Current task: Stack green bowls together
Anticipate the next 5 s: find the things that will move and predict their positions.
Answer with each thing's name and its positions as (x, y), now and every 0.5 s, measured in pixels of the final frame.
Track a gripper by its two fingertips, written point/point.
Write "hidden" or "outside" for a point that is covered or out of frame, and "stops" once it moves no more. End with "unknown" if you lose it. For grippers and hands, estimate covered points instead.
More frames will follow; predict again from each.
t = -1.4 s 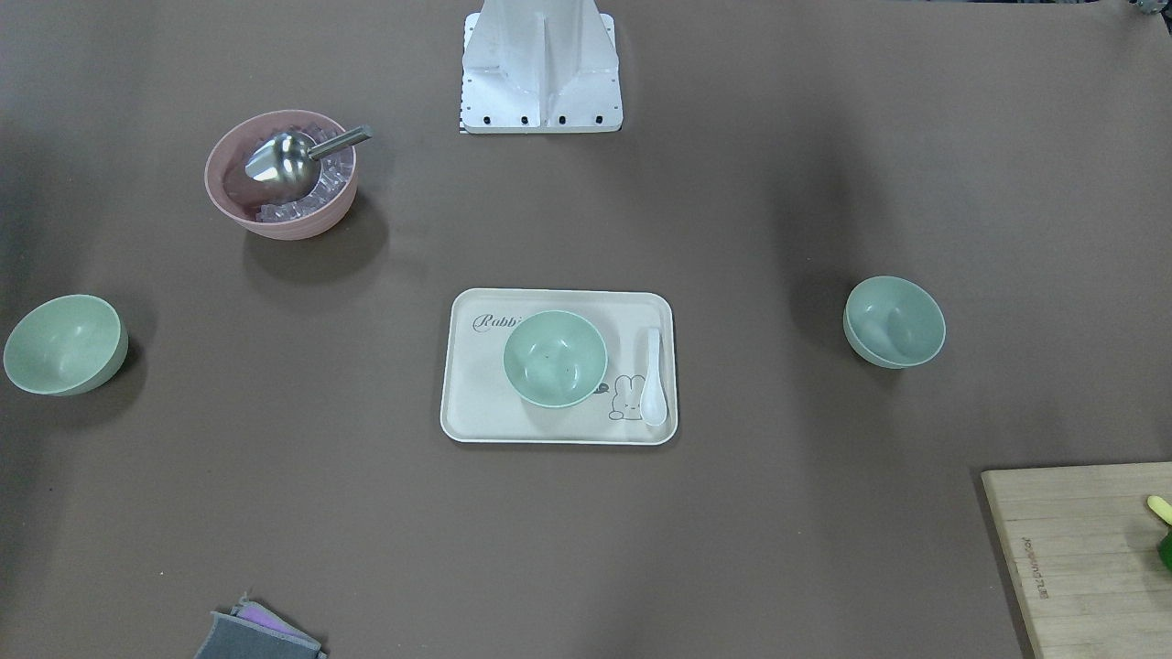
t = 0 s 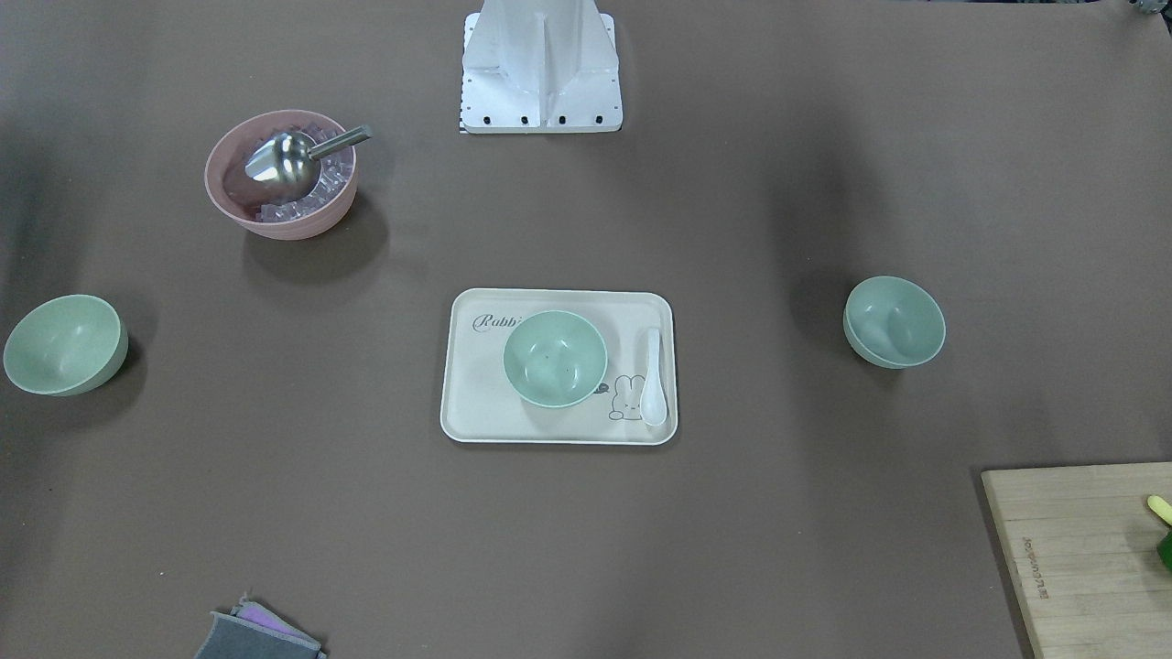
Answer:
green bowl: (66, 344) (66, 344) (66, 344) (66, 344) (66, 344) (66, 344) (68, 346) (74, 348) (140, 374) (220, 388) (326, 379)
green bowl: (894, 322) (894, 322) (894, 322) (894, 322) (894, 322) (894, 322) (894, 322) (894, 322) (894, 322) (886, 326) (863, 339)
robot's left gripper: outside outside outside outside outside outside outside outside/(1168, 261) (1097, 308)/(1035, 309) (971, 332)/(916, 332) (930, 340)/(914, 340)
robot's right gripper: outside outside outside outside (47, 352)/outside (47, 350)/outside (43, 351)/(2, 352) (32, 352)/(28, 352) (56, 371)/(53, 371) (204, 384)/(201, 383) (294, 378)/(290, 378)

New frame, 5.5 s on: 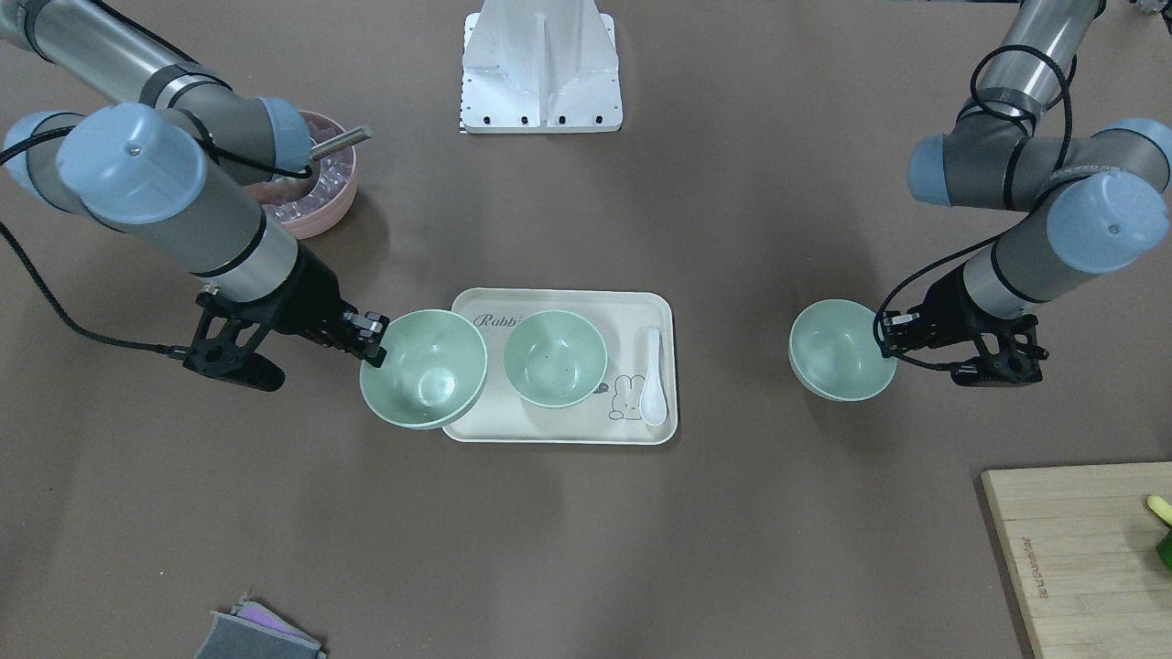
green bowl: (423, 370) (526, 349) (552, 352) (563, 357) (558, 355) stops
green bowl: (842, 350) (802, 351) (775, 338) (745, 326) (699, 328) (654, 329) (560, 337) stops
robot's left gripper: (887, 352)/(885, 352) (843, 354)/(840, 354) (813, 336)/(810, 335) (798, 326)/(795, 326) (785, 321)/(782, 321) (714, 328)/(710, 328) (611, 338)/(608, 338) (588, 333)/(585, 333) (607, 324)/(604, 324) stops
robot's right gripper: (379, 359)/(376, 359) (480, 340)/(477, 339) (522, 350)/(519, 350) (524, 347)/(520, 346) (522, 346)/(500, 340) (455, 369)/(393, 352) (228, 394)/(167, 383) (154, 396)/(91, 390) (139, 400)/(74, 394) (121, 400)/(57, 393) (120, 399)/(57, 392)

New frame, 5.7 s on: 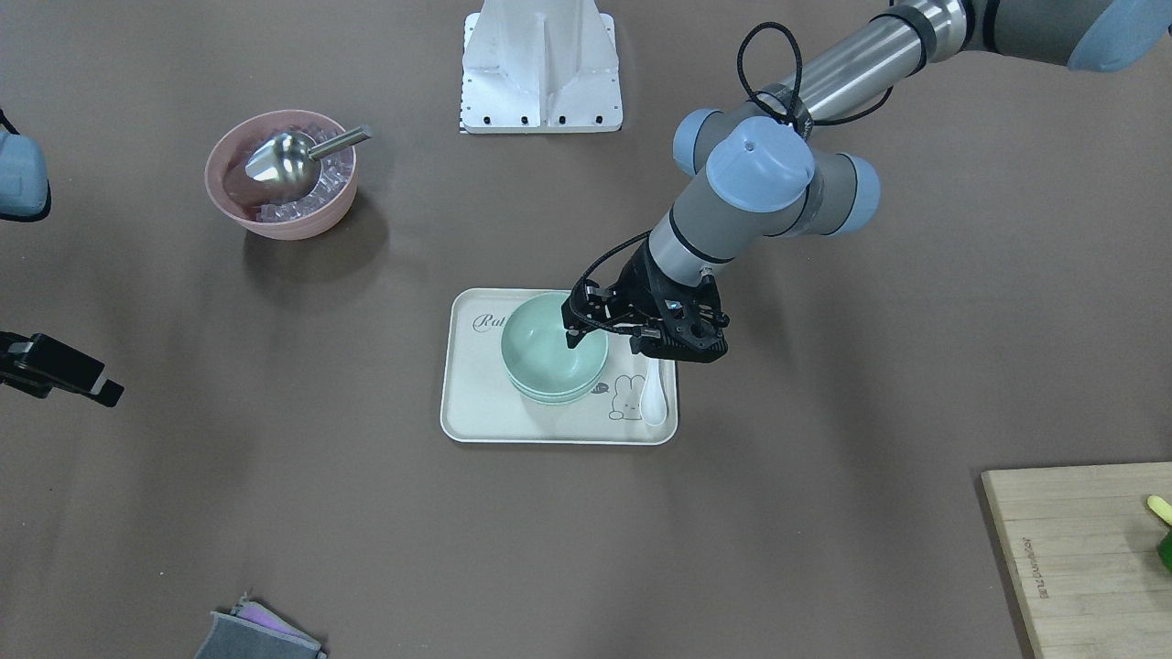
robot's left gripper: (624, 349)/(573, 343) (702, 351)/(640, 346) (874, 337)/(804, 324) (1088, 312)/(1009, 289) outside/(1167, 262) outside outside outside outside outside outside
robot's right gripper: (117, 398)/(53, 391) (73, 401)/(6, 397) outside outside outside outside outside outside outside outside outside

